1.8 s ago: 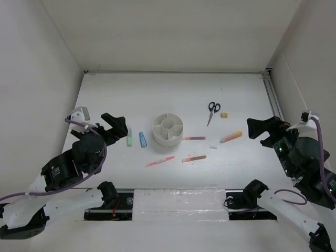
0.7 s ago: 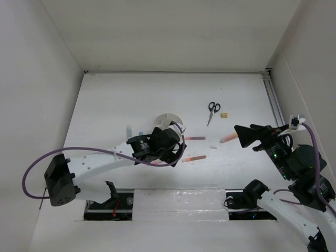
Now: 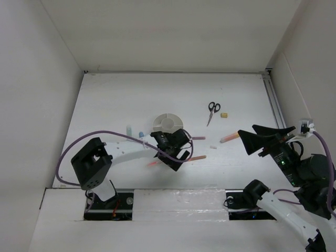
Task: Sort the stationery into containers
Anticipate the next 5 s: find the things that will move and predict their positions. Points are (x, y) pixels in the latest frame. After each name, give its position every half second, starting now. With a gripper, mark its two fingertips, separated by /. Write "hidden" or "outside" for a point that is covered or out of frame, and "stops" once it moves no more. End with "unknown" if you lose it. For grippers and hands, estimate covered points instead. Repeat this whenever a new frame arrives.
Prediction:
thin red pen: (160, 162) (160, 162) (160, 162) (161, 163) (162, 163) (163, 163) (164, 163) (168, 165) (170, 168) (170, 160) (168, 151)
robot's left gripper: (160, 155)/(175, 167) (159, 156)/(174, 168) (160, 158)/(174, 170) (163, 161)/(177, 173) (160, 163)/(174, 174) (157, 164)/(172, 175) (158, 164)/(172, 175) (164, 168)/(172, 174) (168, 172)/(169, 172) (169, 167)/(169, 167) (168, 151)/(169, 152)
robot's right gripper: (240, 129)/(253, 124) (238, 131)/(251, 124) (240, 133)/(252, 125) (241, 133)/(253, 126) (240, 135)/(252, 127) (240, 136)/(251, 127) (241, 136)/(252, 128) (241, 136)/(252, 128) (245, 135)/(256, 127) (241, 125)/(254, 124) (219, 123)/(235, 131)

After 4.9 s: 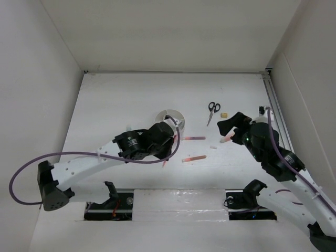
thin red pen: (169, 151) (163, 148) (163, 147) (163, 148) (162, 149) (162, 149) (161, 149) (160, 149) stops
robot's left gripper: (169, 153)/(170, 153) (163, 148)/(164, 149) (163, 148)/(164, 149) (162, 149)/(162, 150) (162, 150)/(163, 151) (162, 150)/(163, 151) (162, 150)/(162, 151) (161, 150)/(162, 151) stops
robot's right gripper: (220, 122)/(235, 129) (212, 130)/(223, 139) (206, 135)/(212, 142) (214, 129)/(218, 139) (219, 139)/(221, 149) (217, 143)/(219, 151) (216, 145)/(218, 152) (214, 141)/(215, 149) (213, 142)/(215, 149) (212, 143)/(214, 150) (213, 148)/(215, 155)

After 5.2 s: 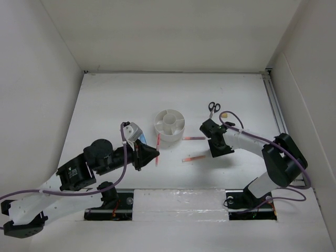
purple and pink marker: (194, 138) (194, 138) (194, 138) (194, 138) (193, 139) (191, 143) (190, 148) stops
small clear pen cap: hidden (213, 147) (213, 147) (213, 147) hidden hidden hidden hidden (204, 154) stops
robot's right gripper: (213, 148)/(215, 155) (217, 145)/(219, 154) (219, 142)/(220, 149) (219, 142)/(221, 147) (207, 137)/(213, 145) (203, 139)/(210, 147) (201, 140)/(209, 146) (197, 144)/(208, 148) (193, 142)/(207, 140) (202, 144)/(211, 143) (201, 150)/(209, 148)

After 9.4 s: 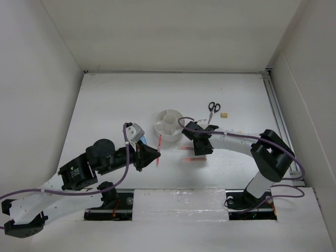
thin red pen: (159, 151) (159, 151) (159, 151) (159, 151) (161, 151) (163, 151) (167, 152) (171, 156) stops
small clear pen cap: hidden hidden hidden (206, 151) (202, 131) (199, 111) (192, 102) (181, 111) (177, 123) (178, 130) (182, 131)
robot's left gripper: (160, 152)/(160, 153) (160, 153)/(160, 153) (160, 153)/(160, 153) (160, 153)/(160, 153) (159, 152)/(160, 153) (162, 152)/(162, 153) (168, 154)/(168, 154) (173, 158)/(173, 159) stops
robot's right gripper: (201, 153)/(206, 152) (204, 152)/(210, 152) (205, 153)/(210, 153) (206, 153)/(207, 153) (208, 153)/(209, 153) (203, 120)/(204, 120) (191, 101)/(192, 101) (180, 111)/(180, 110) (176, 123)/(177, 122) (177, 132)/(178, 131) (181, 132)/(182, 130)

